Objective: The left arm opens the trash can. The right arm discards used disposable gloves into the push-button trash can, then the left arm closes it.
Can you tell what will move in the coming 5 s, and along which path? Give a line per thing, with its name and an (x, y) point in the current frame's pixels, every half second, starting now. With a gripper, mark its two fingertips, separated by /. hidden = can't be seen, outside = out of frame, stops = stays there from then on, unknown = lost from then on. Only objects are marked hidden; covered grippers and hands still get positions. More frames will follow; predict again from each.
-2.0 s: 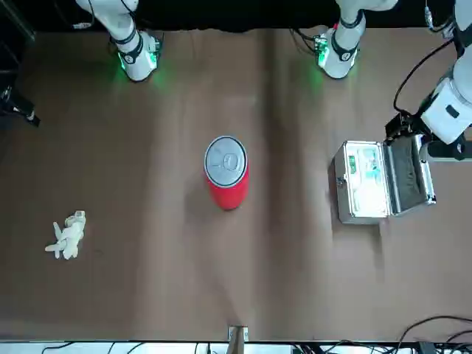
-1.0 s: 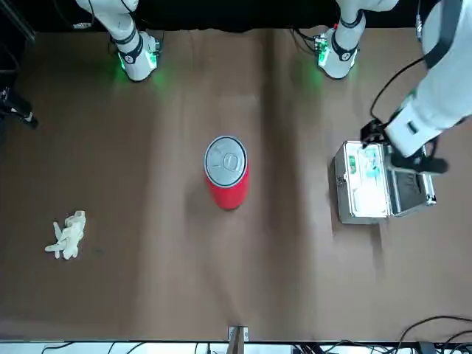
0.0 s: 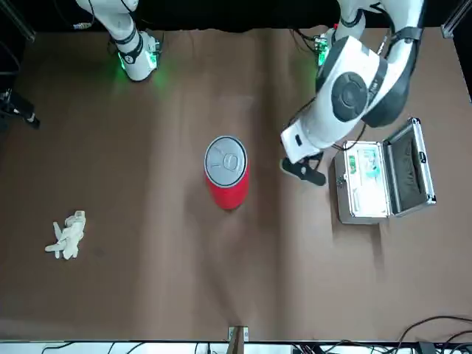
left gripper: (40, 122)/(37, 128) (41, 123)/(38, 129) (44, 124)/(41, 130) (45, 124)/(42, 130) (46, 125)/(43, 130) (46, 125)/(44, 131) (46, 125)/(44, 131) (46, 125)/(43, 131) (46, 126)/(43, 132) (52, 163)/(50, 169) (65, 213)/(64, 220)
right gripper: (285, 145)/(288, 149) (252, 138)/(255, 142) (230, 147)/(233, 150) (221, 149)/(224, 152) (214, 153)/(217, 155) (212, 155)/(215, 158) (212, 155)/(215, 158) (212, 153)/(215, 156) (228, 146)/(230, 150) (258, 169)/(261, 174) (294, 161)/(298, 166)

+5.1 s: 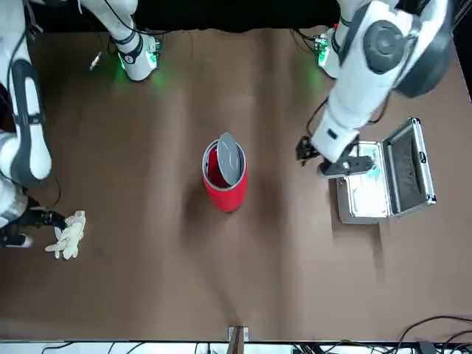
white disposable glove: (69, 236) (69, 236) (69, 236) (69, 236) (70, 235) (72, 234) (73, 232) (68, 227) (69, 213) (106, 191) (162, 164)
left gripper: (67, 220)/(66, 226) (74, 226)/(73, 233) (77, 226)/(77, 235) (76, 227)/(78, 240) (79, 228)/(80, 238) (79, 230)/(80, 236) (79, 228)/(79, 233) (72, 222)/(72, 227) (73, 208)/(73, 213) (108, 187)/(108, 193) (166, 162)/(166, 168)
right gripper: (299, 160)/(303, 164) (346, 143)/(349, 148) (373, 145)/(375, 149) (381, 146)/(383, 151) stops

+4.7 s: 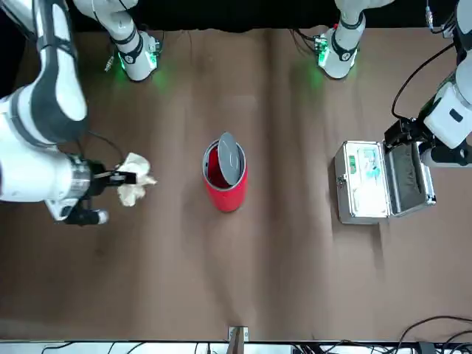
white disposable glove: (135, 179) (184, 154) (207, 156) (212, 157) (214, 161) (215, 165) hidden hidden hidden hidden hidden
left gripper: (136, 175)/(136, 181) (190, 153)/(190, 159) (215, 156)/(215, 161) (220, 159)/(220, 164) (223, 166)/(222, 171) (221, 164)/(218, 179) (219, 166)/(216, 183) (201, 171)/(198, 184) (164, 174)/(160, 186) (107, 173)/(107, 182) (67, 164)/(66, 172)
right gripper: (384, 146)/(386, 150) (384, 146)/(386, 150) (384, 146)/(386, 150) (384, 146)/(386, 150) (383, 146)/(386, 150) (383, 146)/(386, 150) (383, 146)/(385, 150) (383, 145)/(385, 149) (383, 141)/(385, 146) (384, 141)/(386, 145) (350, 134)/(352, 139)

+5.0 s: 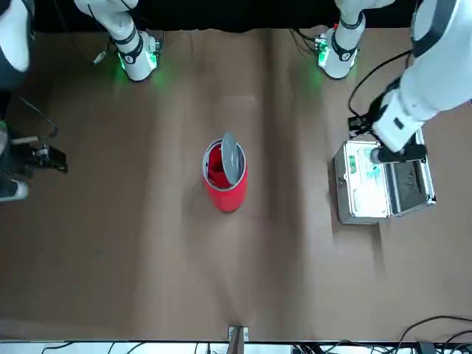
left gripper: (67, 164)/(66, 172) (49, 133)/(47, 140) (41, 116)/(38, 122) (41, 113)/(39, 119) stops
right gripper: (350, 134)/(352, 139) (302, 139)/(304, 144) (275, 147)/(278, 152) (264, 155)/(267, 160) (240, 158)/(242, 164) (228, 157)/(230, 163) (218, 156)/(221, 161) (213, 153)/(215, 159) (212, 156)/(214, 161) stops

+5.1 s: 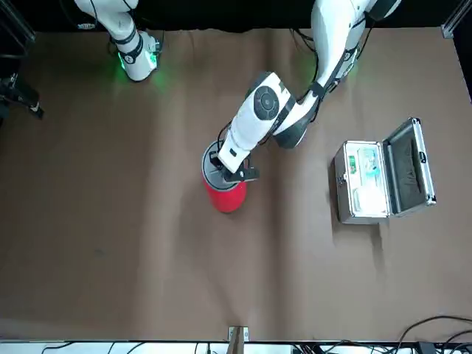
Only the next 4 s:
right gripper: (211, 159)/(213, 164) (211, 159)/(213, 165) (211, 161)/(214, 166) (216, 163)/(219, 168) (254, 167)/(257, 173) (293, 171)/(296, 176) (348, 164)/(350, 169) (377, 164)/(379, 169) (381, 163)/(383, 168)

